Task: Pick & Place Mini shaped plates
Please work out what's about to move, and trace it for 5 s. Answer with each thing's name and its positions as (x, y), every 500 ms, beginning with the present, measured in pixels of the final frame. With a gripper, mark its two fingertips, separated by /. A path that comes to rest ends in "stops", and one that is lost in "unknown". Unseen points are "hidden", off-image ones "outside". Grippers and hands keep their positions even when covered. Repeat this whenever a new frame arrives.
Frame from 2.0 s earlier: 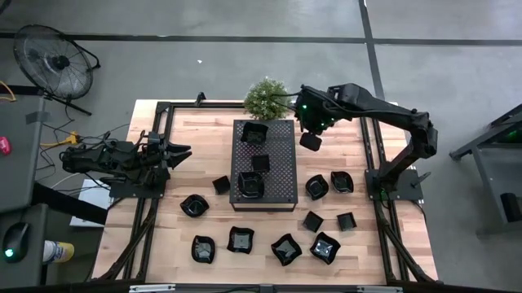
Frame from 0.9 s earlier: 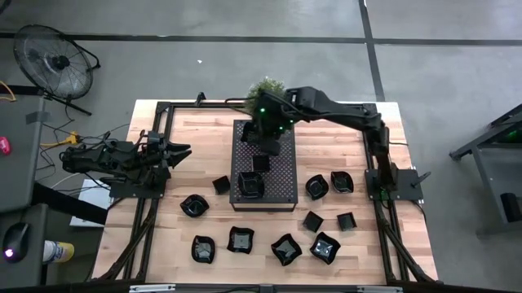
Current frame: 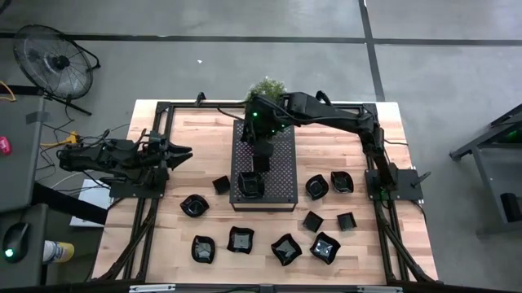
black square mini dish: hidden (256, 113) (252, 104) (244, 103) (242, 101) (242, 97) (242, 98) (243, 97) (243, 98) (242, 100) (241, 103)
robot's left gripper: (192, 150)/(193, 155) (199, 128)/(201, 132) (206, 117)/(216, 122) (211, 105)/(220, 109) (224, 109)/(231, 110) (224, 108)/(233, 108) (225, 106)/(233, 105) (229, 105)/(235, 104) (232, 104)/(236, 103) stops
robot's right gripper: (256, 133)/(256, 133) (257, 128)/(257, 128) (258, 118)/(258, 118) (247, 122)/(247, 122) (250, 109)/(250, 109) stops

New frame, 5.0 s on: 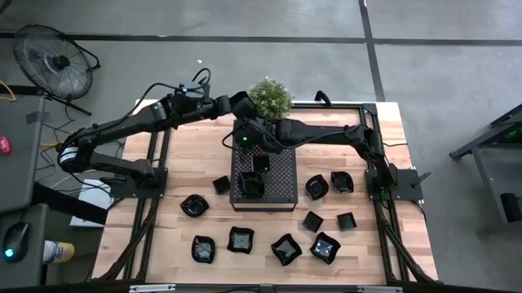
black square mini dish: (241, 103) (241, 104) (240, 102) (239, 111) (240, 119) (246, 125) (250, 128) (253, 130) stops
robot's left gripper: (234, 104)/(234, 104) (234, 103)/(234, 103) (232, 101)/(232, 101) (235, 113)/(235, 113) (233, 116)/(233, 116) (243, 120)/(243, 120) (241, 125)/(241, 125) (246, 126)/(246, 126) stops
robot's right gripper: (250, 112)/(247, 108) (249, 119)/(242, 111) (262, 115)/(261, 104) (317, 105)/(323, 92) (329, 106)/(335, 94) (320, 110)/(325, 99) (323, 119)/(329, 110) stops

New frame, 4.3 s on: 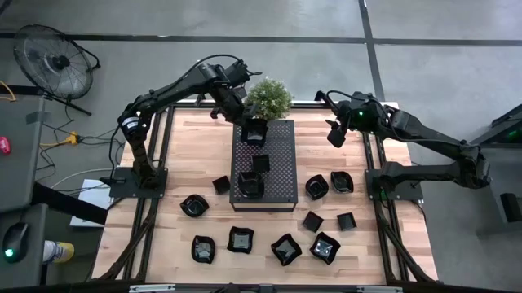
robot's left gripper: (246, 127)/(246, 127) (245, 128)/(247, 128) (242, 126)/(248, 127) (236, 119)/(242, 120) (228, 109)/(233, 112) (230, 116)/(234, 121) (225, 129)/(228, 133) (216, 145)/(217, 149) (213, 150)/(214, 155) (212, 153)/(212, 158) (211, 153)/(210, 159)
robot's right gripper: (325, 120)/(331, 111) (325, 121)/(331, 111) (326, 122)/(331, 113) (331, 122)/(337, 113) (337, 134)/(343, 127) (341, 146)/(348, 139) (346, 155)/(354, 151) (345, 172)/(354, 170) (342, 174)/(351, 172) (332, 183)/(339, 181) (332, 193)/(340, 188)

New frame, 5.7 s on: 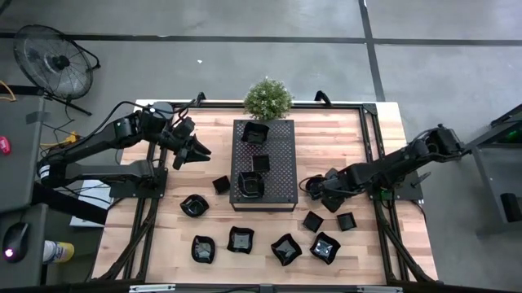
black rounded mini dish: hidden (347, 192) hidden hidden hidden (301, 151) (273, 139) (266, 137) (260, 136) (257, 133) (256, 130)
robot's left gripper: (211, 154)/(210, 159) (211, 154)/(210, 159) (211, 154)/(210, 159) (211, 152)/(211, 157) (212, 146)/(213, 150) (223, 137)/(224, 139) (237, 130)/(238, 131) (244, 126)/(246, 127) (243, 135)/(246, 136) (232, 124)/(236, 125) (236, 124)/(242, 125)
robot's right gripper: (336, 197)/(341, 192) (342, 198)/(342, 198) (347, 192)/(347, 192) (340, 176)/(340, 176) (329, 175)/(329, 175) (307, 162)/(307, 162) (281, 147)/(281, 147) (270, 146)/(270, 146) (268, 151)/(268, 151) (270, 138)/(270, 138) (266, 134)/(266, 134)

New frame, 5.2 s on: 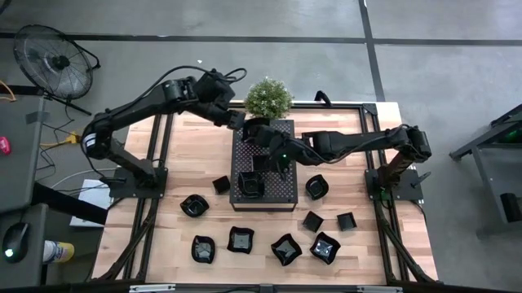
black rounded mini dish: (256, 129) (256, 130) (256, 131) (255, 132) (253, 133) (242, 145) (238, 154) (239, 160) (235, 161) (235, 161) (242, 166)
robot's left gripper: (238, 123)/(244, 125) (241, 127)/(247, 129) (243, 128)/(246, 130) (244, 130)/(245, 130) (246, 130)/(246, 130) (233, 139)/(233, 139) (230, 153)/(230, 153) (231, 157)/(231, 157) (230, 152)/(230, 152) (225, 156)/(225, 156) (232, 163)/(232, 163)
robot's right gripper: (266, 135)/(266, 135) (266, 135)/(266, 135) (264, 137)/(264, 137) (264, 136)/(263, 136) (266, 133)/(262, 128) (293, 118)/(293, 106) (314, 119)/(318, 106) (324, 126)/(330, 114) (330, 131)/(338, 121) (338, 134)/(346, 125) (342, 137)/(349, 127)

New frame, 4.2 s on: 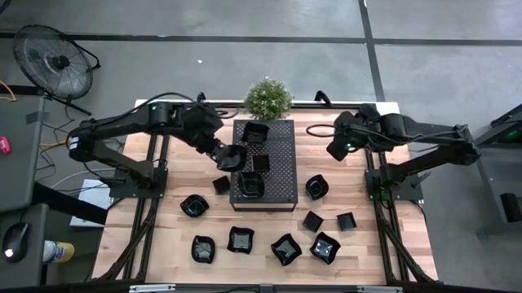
black rounded mini dish: (232, 158) (238, 163) (245, 169) (248, 171) (249, 173) (249, 176) (245, 175) (240, 172) (241, 174) (249, 180) (251, 183)
robot's left gripper: (224, 153)/(224, 153) (229, 157)/(229, 157) (237, 171)/(237, 171) (243, 180)/(243, 180) (242, 179)/(242, 179) (243, 182)/(243, 182) (232, 178)/(232, 178) (235, 167)/(235, 167) (239, 166)/(239, 166) (249, 163)/(249, 163) (251, 168)/(251, 168)
robot's right gripper: (335, 132)/(344, 123) (341, 135)/(348, 125) (340, 142)/(346, 132) (336, 143)/(342, 132) (336, 143)/(341, 132) (335, 145)/(341, 134) (335, 147)/(340, 136) stops

